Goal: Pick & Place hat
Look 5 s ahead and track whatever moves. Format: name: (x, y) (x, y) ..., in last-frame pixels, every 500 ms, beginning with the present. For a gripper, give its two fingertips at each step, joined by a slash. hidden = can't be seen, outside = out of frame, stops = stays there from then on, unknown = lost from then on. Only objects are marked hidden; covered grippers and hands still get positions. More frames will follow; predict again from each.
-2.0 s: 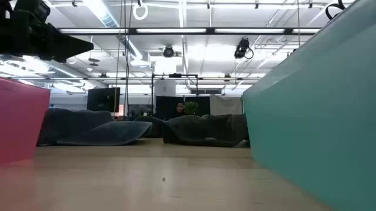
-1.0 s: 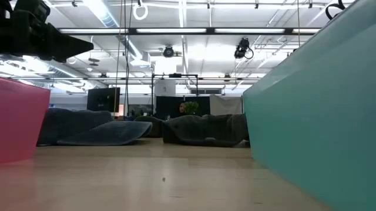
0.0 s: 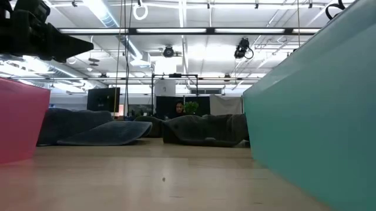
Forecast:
robot's left gripper: (93, 47)/(92, 46) (93, 47)/(92, 46) (93, 47)/(92, 46) (93, 47)/(92, 46) (93, 47)/(92, 46) (93, 47)/(92, 46) (93, 38)/(92, 36) (92, 18)/(91, 11) (96, 14)/(97, 6) (109, 18)/(112, 12) (110, 19)/(113, 13)
robot's right gripper: (295, 50)/(292, 54) (295, 50)/(292, 54) (295, 50)/(292, 53) (295, 50)/(292, 54) (295, 50)/(292, 54) (295, 50)/(292, 54) (295, 50)/(292, 53) (291, 46)/(289, 49) (291, 21)/(286, 28) (312, 107)/(307, 113) (307, 117)/(307, 118)

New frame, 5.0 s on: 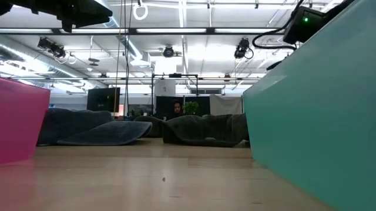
blue denim cap: (93, 127) (93, 127) (93, 127) (93, 127) (93, 127) (93, 127) (94, 127) (96, 128) (104, 124) (141, 106) (177, 88)
robot's left gripper: (110, 19)/(113, 13) (110, 19)/(113, 13) (110, 20)/(113, 12) (110, 20)/(113, 12) (114, 5)/outside (108, 44)/(106, 41) (103, 89)/(96, 90) (106, 126)/(99, 129) (115, 118)/(114, 118) (165, 69)/(166, 68) (185, 68)/(186, 68)
robot's right gripper: (307, 117)/(307, 118) outside outside outside outside/(344, 23) outside outside outside outside (217, 10)/(221, 14) (202, 33)/(211, 35)

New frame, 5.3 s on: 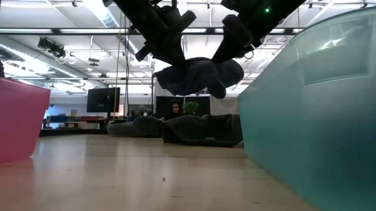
blue denim cap: (199, 77) (206, 76) (213, 75) (222, 78) (235, 84) (276, 35) (308, 66) hidden hidden hidden hidden
robot's left gripper: (185, 68)/(186, 68) (198, 68)/(200, 67) (200, 66)/(202, 65) (200, 66)/(202, 65) (199, 60)/(208, 53) (190, 27)/(195, 15) (183, 33)/(187, 23) (182, 34)/(187, 23) (181, 35)/(185, 25) (178, 51)/(182, 46) (174, 75)/(178, 71)
robot's right gripper: (213, 59)/(220, 58) (219, 66)/(224, 64) (226, 73)/(226, 73) (226, 60)/(226, 60) (240, 69)/(240, 69) (260, 32)/(260, 32) outside outside/(371, 74) outside/(345, 34) (312, 16)/(297, 20) (289, 74)/(284, 72)

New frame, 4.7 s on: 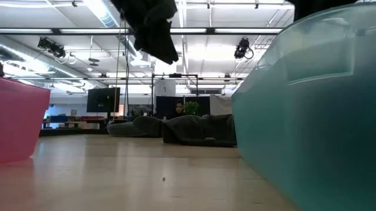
dark olive cap: (206, 131) (206, 131) (203, 132) (195, 96) (96, 49) (18, 11) hidden hidden hidden hidden hidden
pink plastic bin: (21, 120) (21, 120) (21, 120) (21, 120) (21, 120) (22, 120) (23, 119) (25, 119) (37, 117) (50, 116) (59, 118)
robot's left gripper: (172, 64)/(177, 60) (187, 94)/(191, 92) (197, 131)/(201, 131) (189, 93)/(189, 93) (84, 2)/(83, 2) outside outside outside outside (18, 77)/(3, 74) (45, 84)/(11, 75)
robot's right gripper: (305, 38)/(296, 38) (273, 86)/(269, 85) (266, 89)/(264, 90) (267, 90)/(265, 90) (266, 88)/(264, 89) (265, 88)/(263, 88) (265, 88)/(263, 88) (261, 86)/(260, 87) stops

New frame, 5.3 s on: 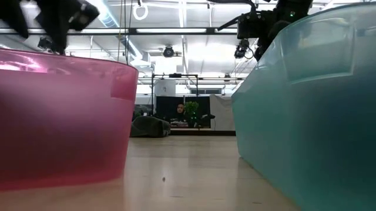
grey-green cap: (140, 127) (140, 127) (140, 127) (140, 128) (145, 127) (163, 104) (86, 52) (40, 30) (40, 43) hidden hidden
pink plastic bin: (65, 120) (65, 120) (65, 120) (65, 120) (65, 120) (65, 120) (65, 120) (65, 120) (67, 120) (75, 120) (85, 120)
robot's left gripper: (61, 49)/(26, 36) (142, 45)/(148, 44) (137, 91)/(146, 90) (137, 113)/(146, 112) (136, 124)/(140, 125) (152, 93)/(152, 93) (69, 26)/(69, 26) outside outside (44, 67)/(38, 67) (84, 76)/(80, 74)
robot's right gripper: (260, 86)/(258, 87) (255, 84)/(255, 85) (248, 81)/(248, 82) (247, 80)/(247, 82) (247, 80)/(247, 82) (247, 80)/(247, 82) (245, 79)/(246, 81) (244, 78)/(244, 80) stops

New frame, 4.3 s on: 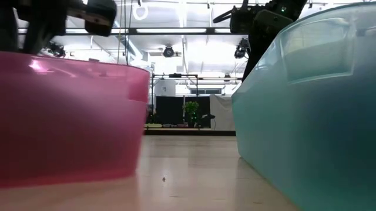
black cap: hidden hidden hidden hidden hidden hidden hidden hidden (215, 41) (161, 36) (170, 42)
pink plastic bin: (71, 120) (81, 120) (91, 121) (99, 121) stops
robot's left gripper: (21, 64)/(15, 63) (81, 74)/(77, 72) (66, 81)/(51, 76) (58, 76)/(30, 66) (102, 41)/(85, 33) (105, 47)/(91, 41) (104, 47)/(91, 41) (103, 47)/(91, 42) (89, 42)/(79, 37) outside outside
robot's right gripper: (245, 79)/(245, 81) (244, 78)/(244, 80) (241, 76)/(241, 79) (267, 83)/(265, 83) (292, 98)/(290, 95) (282, 108)/(280, 105) (289, 125)/(284, 119) (301, 110)/(301, 109) (250, 40)/(250, 40) outside outside

